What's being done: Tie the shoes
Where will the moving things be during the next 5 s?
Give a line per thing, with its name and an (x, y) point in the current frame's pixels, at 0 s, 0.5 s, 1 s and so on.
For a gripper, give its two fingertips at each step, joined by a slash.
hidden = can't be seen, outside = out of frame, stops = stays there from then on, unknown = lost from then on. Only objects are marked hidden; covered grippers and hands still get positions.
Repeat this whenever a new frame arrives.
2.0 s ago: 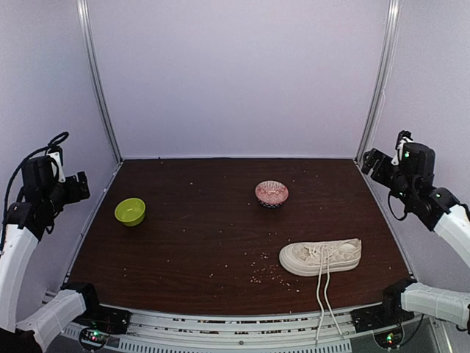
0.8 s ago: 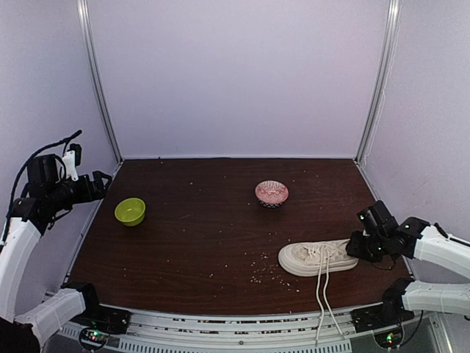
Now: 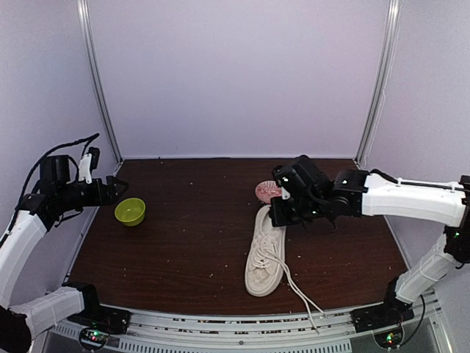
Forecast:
white lace-up sneaker: (266, 251) (208, 270) (207, 270) (207, 270) (208, 267) (208, 263) (202, 260) (201, 260) (201, 260) (203, 262) (206, 265)
left gripper: (128, 185)/(119, 199) (144, 193)/(141, 198) (145, 196)/(142, 199) (184, 191)/(182, 194) (207, 197)/(205, 200) (219, 211)/(217, 214) (209, 231)/(207, 234) (201, 231)/(199, 235) (192, 235)/(190, 238) (190, 252)/(189, 256) (190, 238)/(189, 241)
right gripper: (269, 212)/(273, 223) (200, 228)/(205, 235) (221, 223)/(232, 237) (203, 296)/(218, 316) (189, 306)/(199, 323) (185, 298)/(188, 312) (226, 273)/(229, 284) (254, 253)/(260, 269) (232, 276)/(242, 289) (229, 263)/(237, 275) (244, 250)/(252, 267)

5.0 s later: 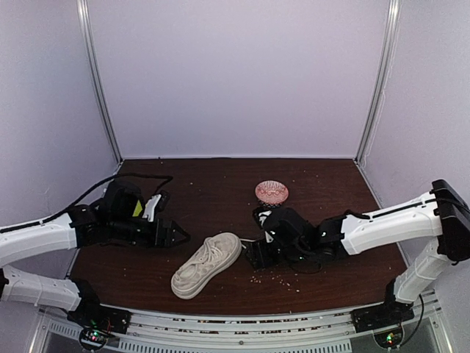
white lace-up sneaker: (206, 265) (206, 265) (206, 265) (206, 265) (207, 266) (214, 273) (212, 272) (215, 275) (216, 276) (222, 279) (224, 280)
left gripper: (190, 237)/(189, 240) (206, 243)/(204, 246) (213, 243)/(211, 247) (217, 242)/(215, 245) (220, 241)/(218, 244) (220, 243)/(218, 246) (220, 243)/(218, 246) (219, 244)/(218, 247) (207, 262)/(206, 265) (216, 287)/(214, 290) (229, 274)/(227, 277)
right gripper: (245, 249)/(253, 266) (262, 245)/(266, 261) (267, 245)/(269, 260) (265, 242)/(269, 258) (256, 236)/(266, 253) (228, 251)/(242, 265) (215, 246)/(229, 262) (230, 236)/(238, 251) (244, 232)/(249, 242) (253, 244)/(256, 253) (269, 246)/(274, 259)

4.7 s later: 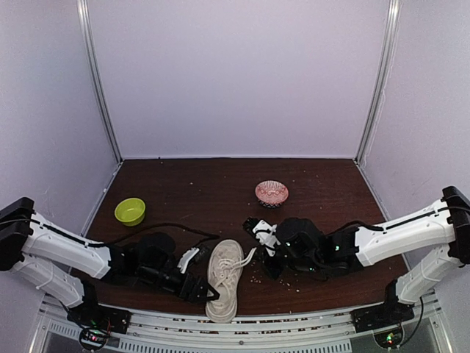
left gripper: (220, 295)/(218, 299) (233, 263)/(231, 266) (240, 238)/(237, 242) (228, 223)/(222, 230) (208, 208)/(202, 219) (198, 209)/(193, 220) (213, 212)/(208, 221) (245, 218)/(239, 226) (264, 241)/(254, 250) (266, 253)/(255, 261) (263, 259)/(252, 266)
right gripper: (256, 249)/(258, 257) (276, 245)/(282, 260) (287, 247)/(294, 264) (283, 251)/(290, 266) (281, 250)/(289, 264) (277, 254)/(286, 265) (286, 256)/(290, 262) (305, 259)/(307, 262) (314, 263)/(315, 265) stops

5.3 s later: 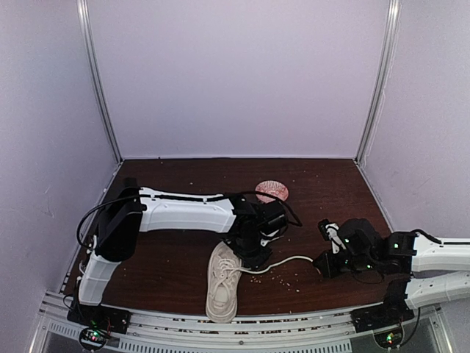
left gripper: (264, 263)/(252, 268) (257, 257)/(252, 258) (243, 234)/(241, 237) (240, 236)/(239, 239) (243, 247)/(241, 250) (236, 259)/(234, 262) (246, 253)/(243, 257) (246, 251)/(243, 255) (243, 250)/(240, 253) stops
right gripper: (313, 261)/(314, 265) (312, 259)/(314, 263) (298, 230)/(300, 234) (271, 209)/(273, 212) (263, 201)/(265, 204) (256, 200)/(257, 203) (244, 187)/(245, 190) (245, 175)/(246, 179) (241, 169)/(242, 173) (239, 172)/(240, 176) (236, 177)/(237, 181)

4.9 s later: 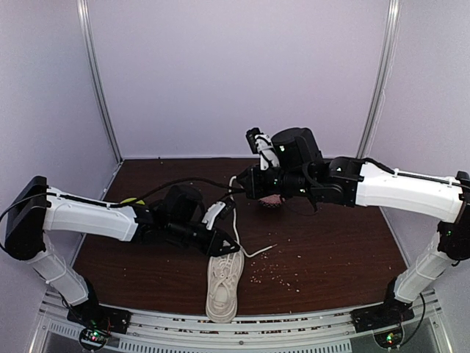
white lace-up sneaker: (224, 280) (224, 280) (224, 280) (224, 280) (224, 280) (227, 282) (239, 289) stops
left gripper: (240, 247)/(238, 251) (238, 248)/(236, 252) (233, 250)/(231, 254) (233, 262)/(231, 265) (242, 274)/(240, 278) (245, 266)/(243, 270) (244, 255)/(242, 258) (240, 252)/(239, 255) (239, 252)/(237, 255) (240, 254)/(239, 258) (248, 256)/(246, 260)
right gripper: (236, 177)/(237, 181) (233, 179)/(235, 182) (221, 187)/(223, 190) (217, 205)/(221, 214) (233, 216)/(235, 222) (236, 201)/(238, 205) (236, 188)/(237, 192) (251, 195)/(252, 199) (272, 207)/(274, 211) (289, 242)/(291, 246) (277, 268)/(282, 275)

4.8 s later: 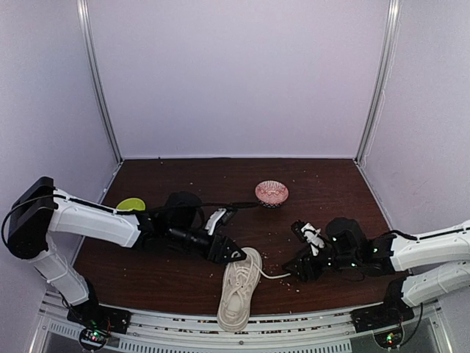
left gripper: (247, 255)/(245, 259) (249, 257)/(247, 261) (245, 256)/(243, 259) (242, 255)/(241, 259) (239, 255)/(237, 258) (237, 255)/(235, 259) (235, 255)/(233, 259) (237, 258)/(236, 262) (224, 260)/(222, 263) (214, 266)/(213, 269) (219, 277)/(217, 280)
right gripper: (282, 266)/(287, 274) (268, 272)/(273, 279) (264, 276)/(267, 280) (261, 286)/(263, 290) (265, 273)/(267, 277) (249, 272)/(251, 276) (241, 271)/(243, 274) (238, 270)/(240, 274) stops

